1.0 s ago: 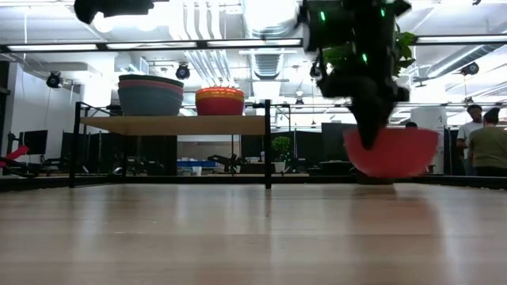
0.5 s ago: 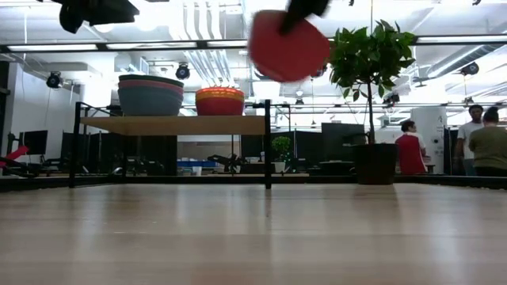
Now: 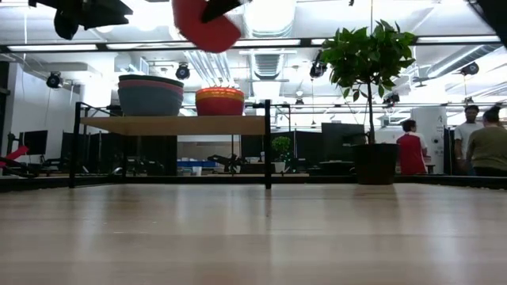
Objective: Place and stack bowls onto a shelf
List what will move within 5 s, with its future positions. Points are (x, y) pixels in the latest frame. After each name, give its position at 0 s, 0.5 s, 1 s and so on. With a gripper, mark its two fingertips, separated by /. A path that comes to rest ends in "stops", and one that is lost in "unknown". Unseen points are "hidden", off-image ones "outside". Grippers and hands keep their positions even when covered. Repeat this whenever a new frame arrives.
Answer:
large red bowl: (206, 20) (191, 25) (176, 30) (173, 45) (165, 65) (151, 72) (150, 75) (149, 79) stops
robot's left gripper: (129, 18)/(132, 12) (125, 10)/(127, 2) (118, 4)/outside outside outside outside outside outside outside (120, 19)/(115, 11) (119, 45)/(113, 37)
robot's right gripper: (210, 17)/(210, 17) (184, 32)/(184, 32) (173, 24)/(173, 24) (170, 39)/(170, 39) (169, 37)/(171, 35) (168, 36)/(171, 34) (168, 37)/(168, 37) (167, 50)/(167, 50) (173, 10)/(173, 10) outside (330, 5)/(330, 5)

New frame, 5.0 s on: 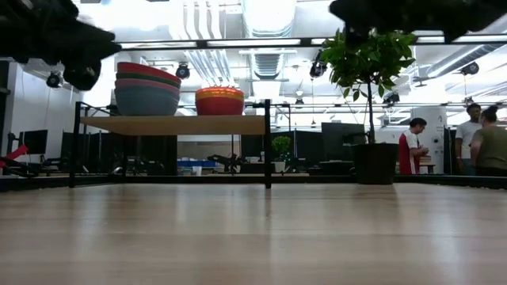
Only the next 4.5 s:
robot's left gripper: (119, 45)/(113, 37) (119, 64)/(116, 60) (121, 60)/(119, 57) (124, 68)/(122, 65) stops
robot's right gripper: (330, 5)/(330, 5) (371, 22)/(371, 22) (399, 29)/(399, 29) (411, 48)/(411, 48) (408, 75)/(408, 75) stops

